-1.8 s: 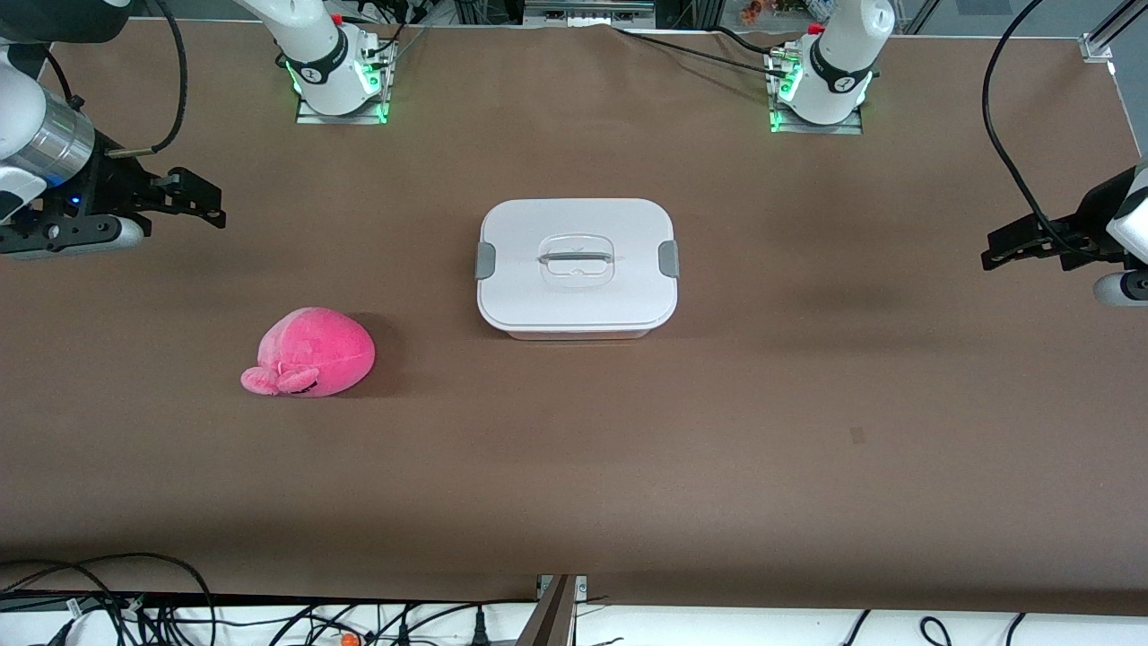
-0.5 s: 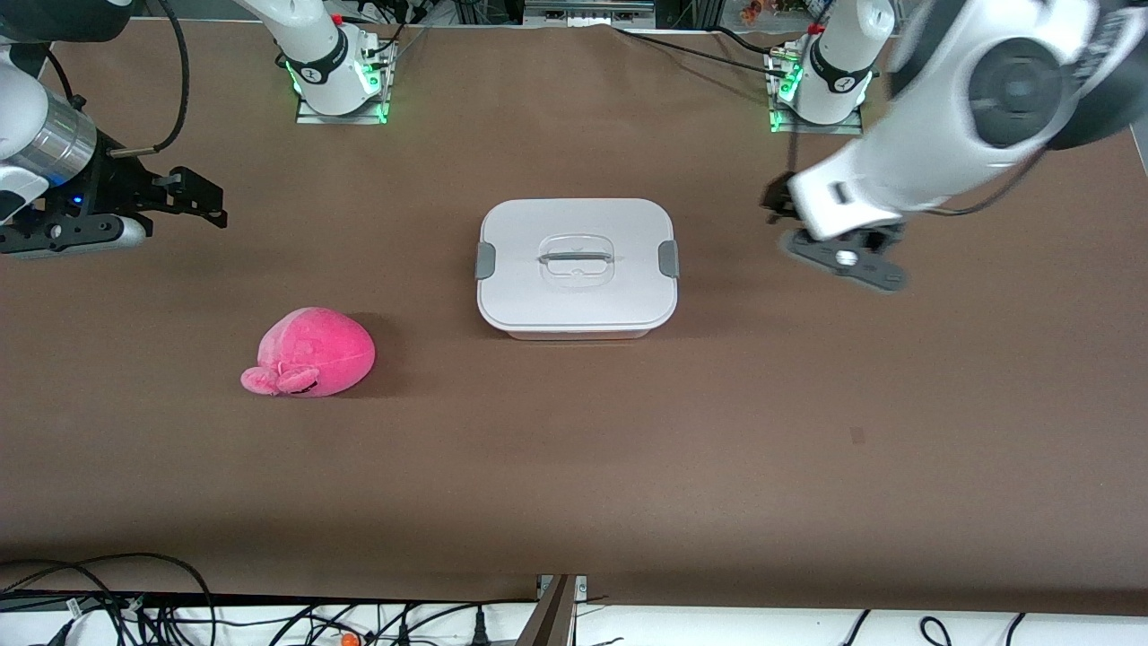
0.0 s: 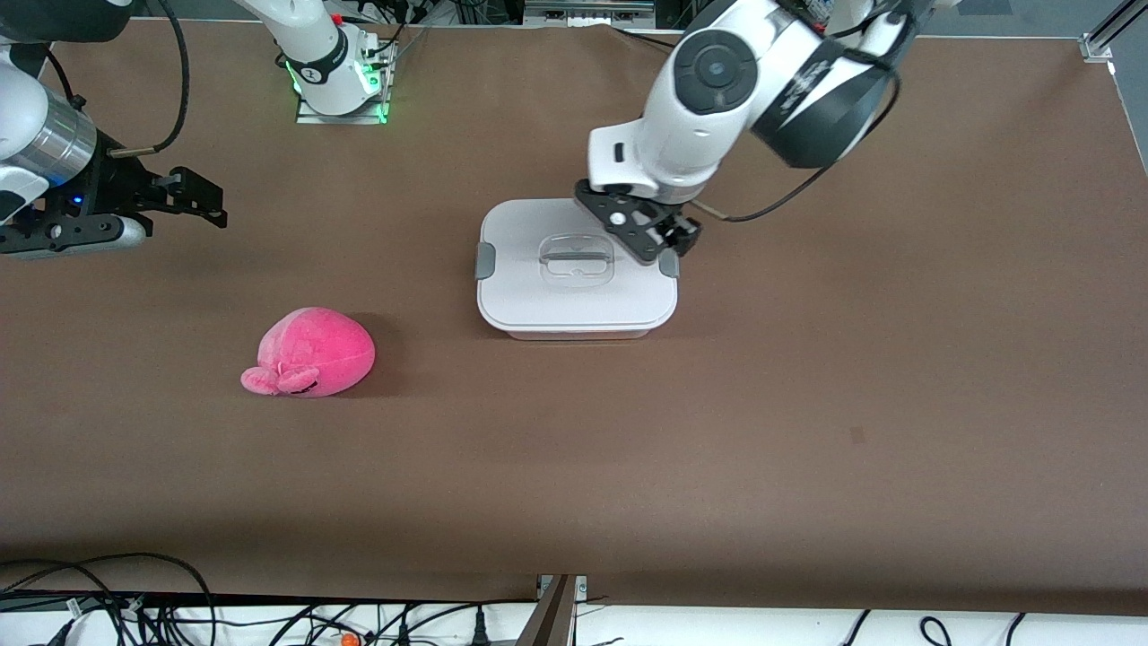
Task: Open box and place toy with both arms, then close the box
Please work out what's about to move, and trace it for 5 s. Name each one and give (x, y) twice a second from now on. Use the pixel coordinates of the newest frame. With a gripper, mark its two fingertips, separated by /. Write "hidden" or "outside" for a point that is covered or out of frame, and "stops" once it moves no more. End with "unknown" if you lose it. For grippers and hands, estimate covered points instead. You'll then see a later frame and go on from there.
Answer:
white box lid: (576, 264) (576, 264) (576, 264) (576, 264) (576, 264) (577, 263) (582, 262) (617, 264) (766, 289) (898, 314) (949, 324)
robot's left gripper: (618, 203)/(664, 244) (587, 226)/(609, 275) (577, 223)/(588, 271) (579, 231)/(591, 276) (573, 238)/(581, 272) (572, 251)/(573, 254) (572, 247)/(573, 251) (614, 247)/(615, 251) (761, 270)/(762, 275) (913, 310)/(914, 315) (968, 318)/(969, 323)
robot's right gripper: (153, 229)/(221, 221) (152, 228)/(220, 221) (152, 228)/(220, 221) (152, 228)/(219, 221) (152, 228)/(219, 221) (152, 228)/(219, 221) (151, 228)/(219, 221) (152, 229)/(220, 222) (172, 256)/(237, 250) (210, 304)/(269, 299) (242, 335)/(296, 332)

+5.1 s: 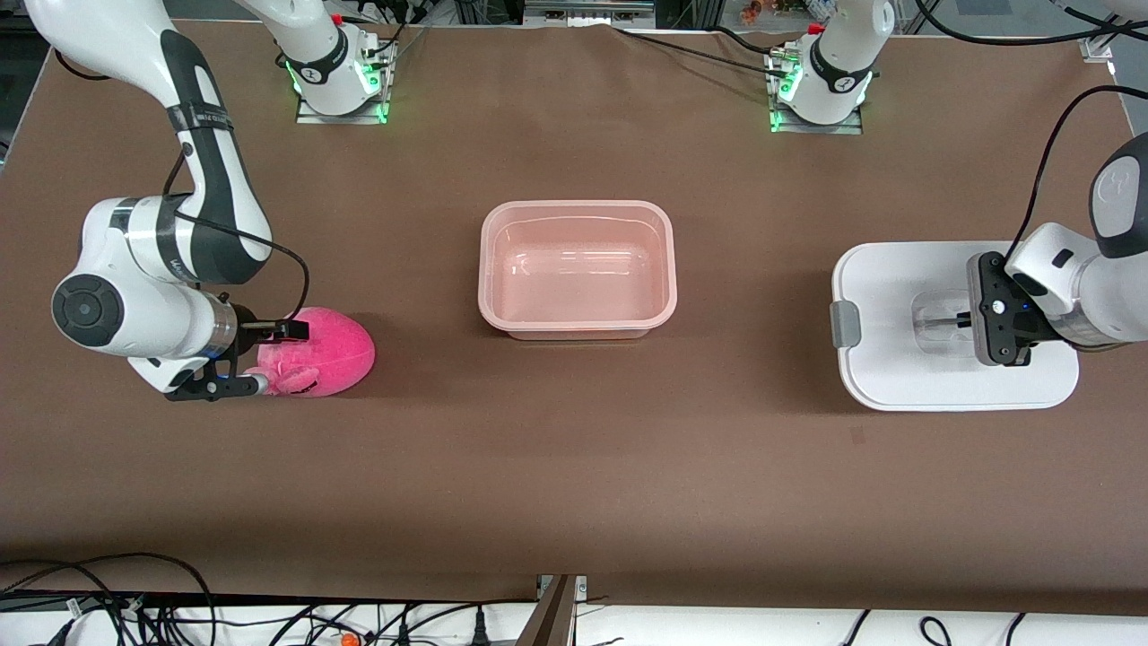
white box lid: (954, 325) (952, 326) (951, 327) (951, 327) (950, 327) (945, 327) (942, 327) (936, 327) (931, 327) stops
pink plush toy: (312, 352) (312, 352) (313, 351) (325, 344) (367, 315) (417, 275) (473, 253) (502, 258) (531, 264) (556, 280) (580, 280)
robot's left gripper: (966, 320)/(966, 324) (962, 320)/(962, 325) (962, 320)/(962, 325) (962, 320)/(963, 325) (961, 320)/(962, 325) (956, 320)/(957, 325) (955, 320)/(956, 325) (952, 320)/(953, 325) (943, 320)/(944, 325) stops
robot's right gripper: (247, 338)/(300, 335) (269, 342)/(305, 340) (285, 344)/(289, 344) (285, 341)/(289, 340) (338, 306)/(342, 304) (410, 255)/(412, 252) (479, 223)/(480, 219) (523, 228)/(523, 225) (532, 244)/(532, 241) (560, 280)/(563, 257) (587, 294)/(600, 253)

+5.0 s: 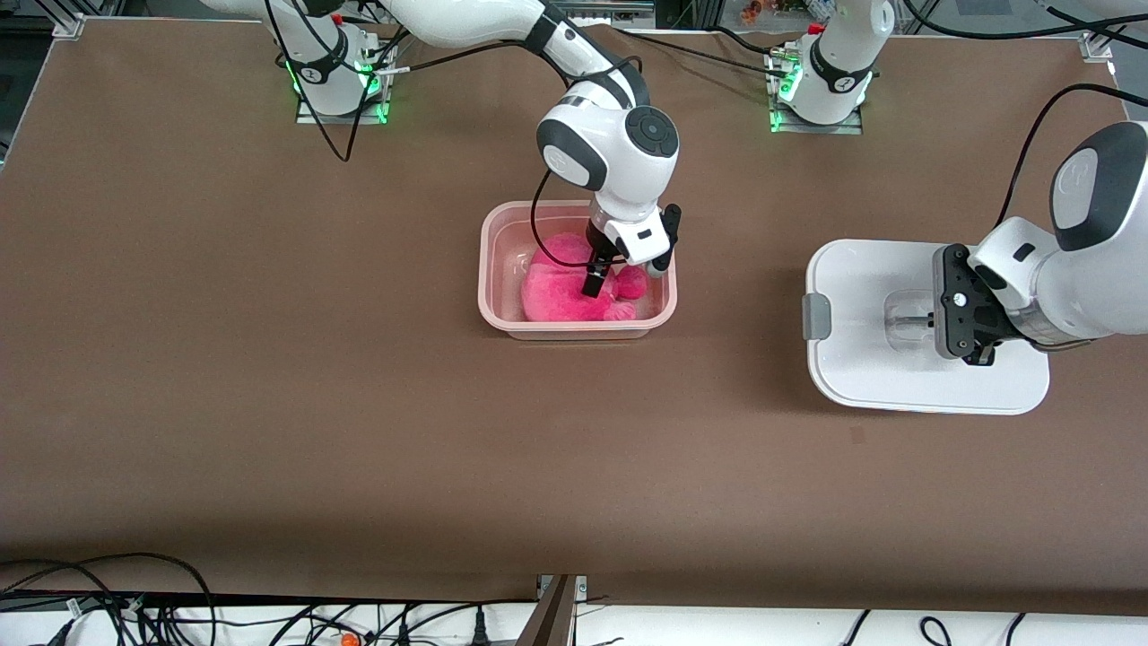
white box lid: (926, 327) (916, 325) (829, 315) (704, 296) (648, 282) (612, 272) (577, 261) stops
robot's left gripper: (937, 320)/(937, 325) (931, 319)/(931, 324) (843, 309)/(842, 314) (697, 286)/(697, 290) (611, 258)/(610, 262) (585, 245)/(585, 249) (573, 246)/(573, 250) stops
robot's right gripper: (587, 294)/(600, 253) (538, 325)/(568, 283) (393, 313)/(449, 273) (279, 261)/(346, 239) (189, 244)/(258, 233) (159, 226)/(229, 219) (138, 222)/(208, 218) (124, 224)/(196, 221) stops

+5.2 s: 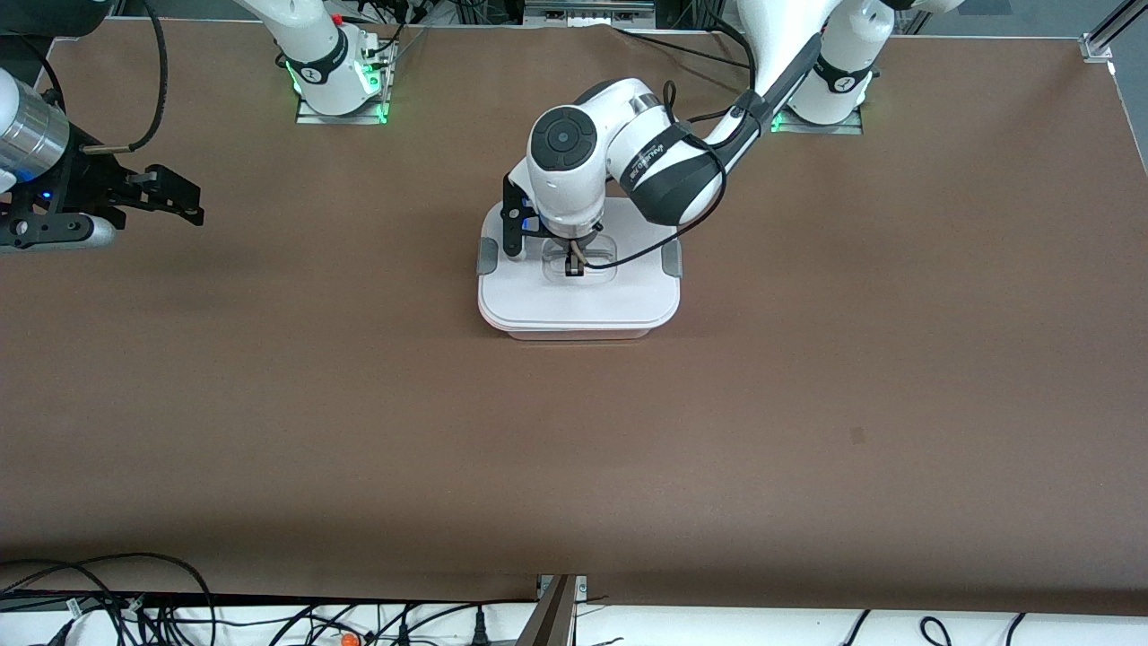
robot's left gripper: (576, 253)/(576, 256) (574, 255)/(574, 258) (573, 256)/(573, 260) (575, 252)/(577, 270) (598, 259)/(608, 312) (689, 322)/(716, 376) (819, 349)/(868, 400) (939, 319)/(1017, 352) (1010, 257)/(1094, 275) (1000, 228)/(1079, 243) (990, 224)/(1067, 231)

